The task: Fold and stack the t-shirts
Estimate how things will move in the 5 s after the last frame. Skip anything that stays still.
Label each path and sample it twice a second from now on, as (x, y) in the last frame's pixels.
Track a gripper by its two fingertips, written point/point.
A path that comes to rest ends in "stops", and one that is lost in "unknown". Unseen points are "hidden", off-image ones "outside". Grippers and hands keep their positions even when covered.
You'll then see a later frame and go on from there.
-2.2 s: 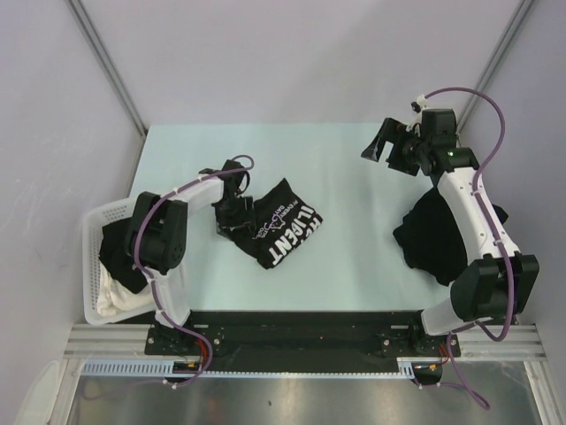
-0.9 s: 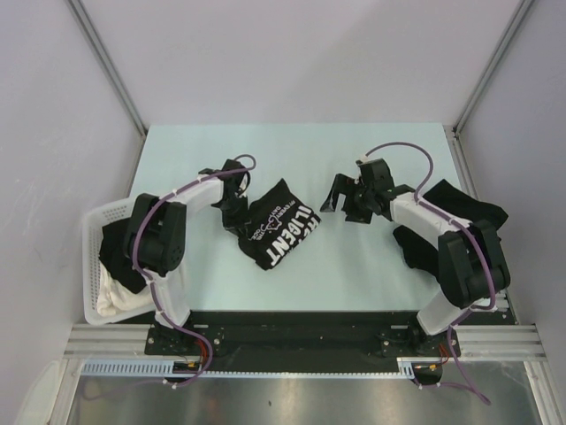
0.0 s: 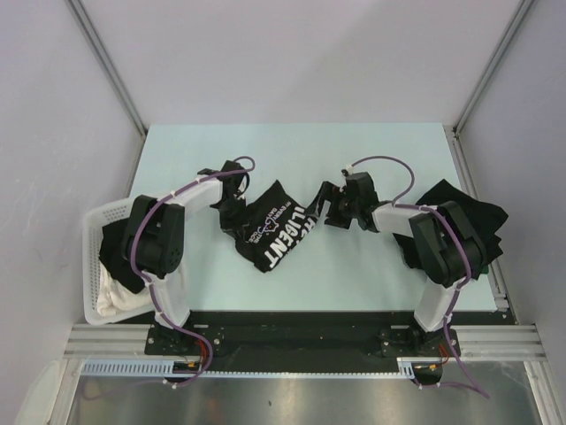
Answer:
black t-shirt with white lettering: (272, 227) (272, 227) (272, 227) (272, 227) (278, 222) (309, 211) (356, 200) (393, 196) (412, 193) (427, 183) (434, 203)
robot's left gripper: (242, 240)/(242, 240) (243, 239)/(243, 239) (243, 239)/(243, 239) (242, 239)/(242, 239) (244, 228)/(244, 228) (277, 212)/(277, 212) (330, 192)/(330, 192) (351, 195)/(351, 195) (372, 193)/(372, 193) (384, 194)/(384, 194) (390, 217)/(390, 217)
robot's right gripper: (304, 213)/(324, 222) (299, 211)/(317, 220) (304, 224)/(311, 227) (308, 227)/(308, 227) (317, 214)/(317, 214) (337, 202)/(337, 202) (388, 185)/(388, 185) (436, 195)/(436, 195) (450, 186)/(450, 186) (473, 159)/(473, 159) (480, 189)/(480, 189)

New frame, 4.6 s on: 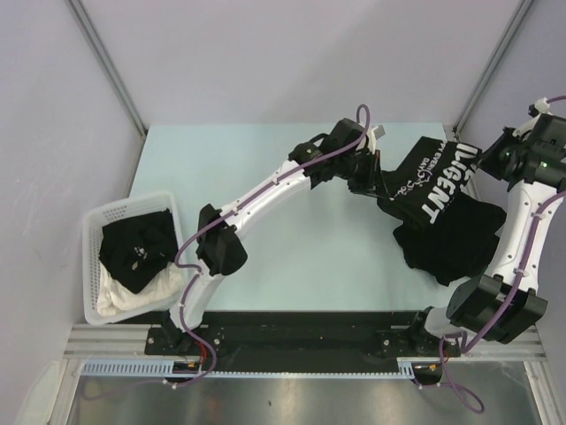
black t-shirt with white lettering: (431, 181) (436, 210) (443, 221) (450, 220) (457, 219) (461, 217) (463, 223) (463, 227) (463, 229) stops
robot's left gripper: (388, 198)/(388, 198) (388, 221)/(388, 221) (395, 228)/(395, 228) (407, 222)/(407, 222) (411, 223)/(411, 223) (418, 224)/(418, 224) (418, 226)/(418, 226) (417, 228)/(418, 228) (413, 229)/(422, 230) (396, 237)/(420, 241) (387, 222)/(412, 227)
robot's right gripper: (477, 161)/(477, 161) (480, 195)/(480, 195) (489, 207)/(489, 207) (500, 207)/(500, 207) (506, 208)/(506, 208) (514, 202)/(514, 202) (513, 212)/(513, 212) (512, 221)/(513, 222) (511, 215)/(524, 227) (511, 206)/(526, 221) (500, 189)/(523, 209)

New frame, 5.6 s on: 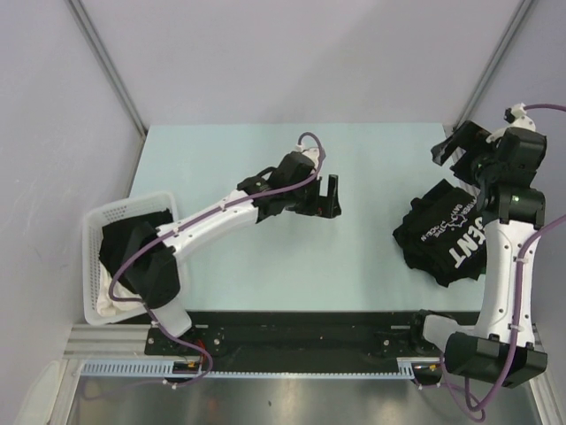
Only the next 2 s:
robot's left gripper: (313, 208)/(340, 212) (286, 206)/(313, 209) (250, 191)/(279, 193) (239, 195)/(270, 197) (232, 192)/(263, 193)
robot's right gripper: (434, 148)/(463, 165) (362, 177)/(394, 184) (308, 169)/(343, 166) (297, 158)/(332, 150) (277, 148)/(310, 139)

